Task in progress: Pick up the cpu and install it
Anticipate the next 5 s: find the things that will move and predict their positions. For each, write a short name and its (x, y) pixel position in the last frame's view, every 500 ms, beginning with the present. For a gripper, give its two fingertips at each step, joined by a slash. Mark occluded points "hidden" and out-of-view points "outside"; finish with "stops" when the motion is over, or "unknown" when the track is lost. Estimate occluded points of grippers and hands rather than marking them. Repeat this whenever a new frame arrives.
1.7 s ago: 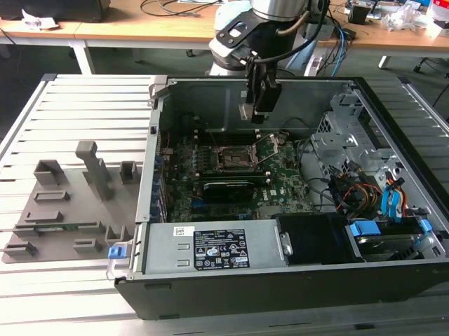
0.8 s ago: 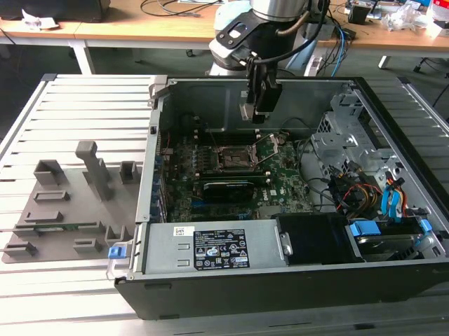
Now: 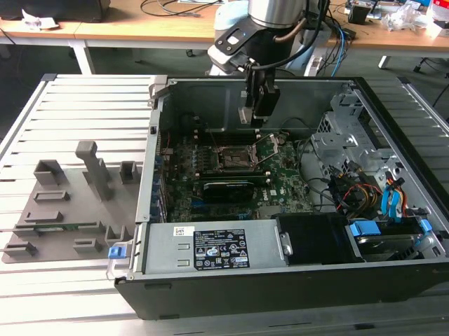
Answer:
square silver CPU: (250, 116) (249, 118) (249, 120) (248, 122) (248, 124) (247, 127) (246, 130) (245, 132) (244, 135) (243, 138) (243, 140)
gripper: (253, 132)/(249, 116) (253, 133)/(249, 118) (252, 135)/(248, 120) (252, 138)/(248, 122) (251, 139)/(248, 124) (251, 141)/(247, 126) (251, 143)/(247, 128) (247, 147)/(244, 132) (247, 149)/(243, 133) (246, 151)/(243, 136) (245, 154)/(242, 139)

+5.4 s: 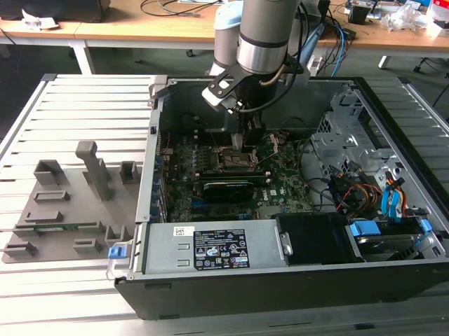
square silver CPU: (243, 141) (241, 143) (239, 146) (237, 150) (236, 153) (236, 154) stops
gripper: (245, 155)/(242, 140) (243, 155)/(240, 140) (242, 158)/(238, 144) (239, 163)/(236, 148) (237, 165)/(235, 150) (237, 168)/(234, 153) stops

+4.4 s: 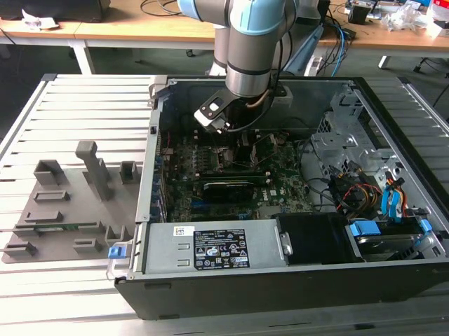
gripper: (236, 169)/(233, 155) (236, 170)/(233, 154) (236, 169)/(233, 153) (236, 169)/(233, 153) (237, 167)/(233, 151) (237, 167)/(234, 151) (237, 166)/(234, 150) (238, 162)/(234, 145) (237, 154)/(235, 142) (237, 146)/(237, 145) (238, 146)/(238, 146)

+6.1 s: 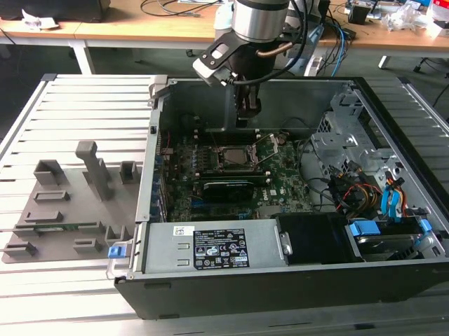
gripper: (239, 131)/(239, 131) (239, 131)/(239, 131) (239, 131)/(239, 131) (244, 131)/(244, 131) (254, 131)/(254, 131) (261, 131)/(261, 130) (269, 131)/(269, 131) (276, 131)/(276, 131) (281, 133)/(281, 133) (282, 135)/(282, 135) (283, 138)/(283, 137)

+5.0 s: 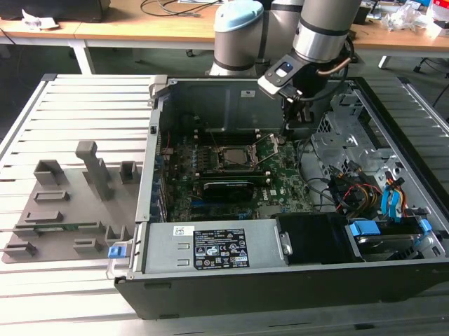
metal CPU socket retention frame: (265, 149) (265, 149) (265, 149) (265, 149) (263, 148) (262, 147) (254, 150) (246, 153) (238, 156) stops
gripper: (283, 138)/(283, 137) (286, 139)/(286, 139) (283, 145)/(283, 144) (281, 145)/(281, 145) (280, 145)/(280, 145) (276, 145)/(276, 145) (264, 145)/(264, 145) (260, 145)/(260, 145) (253, 146)/(253, 145) (249, 146)/(249, 146) (246, 146)/(246, 146)

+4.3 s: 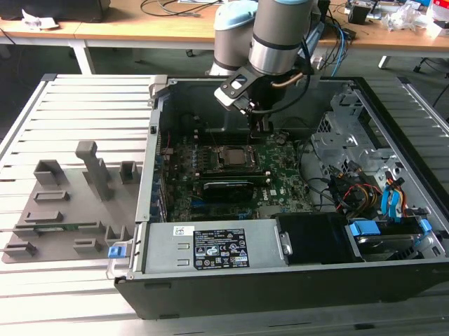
gripper: (251, 146)/(251, 146) (247, 146)/(247, 146) (244, 146)/(244, 146) (238, 146)/(238, 146) (235, 147)/(235, 147) (233, 149)/(233, 149) (231, 152)/(231, 151) (230, 153)/(230, 153) stops

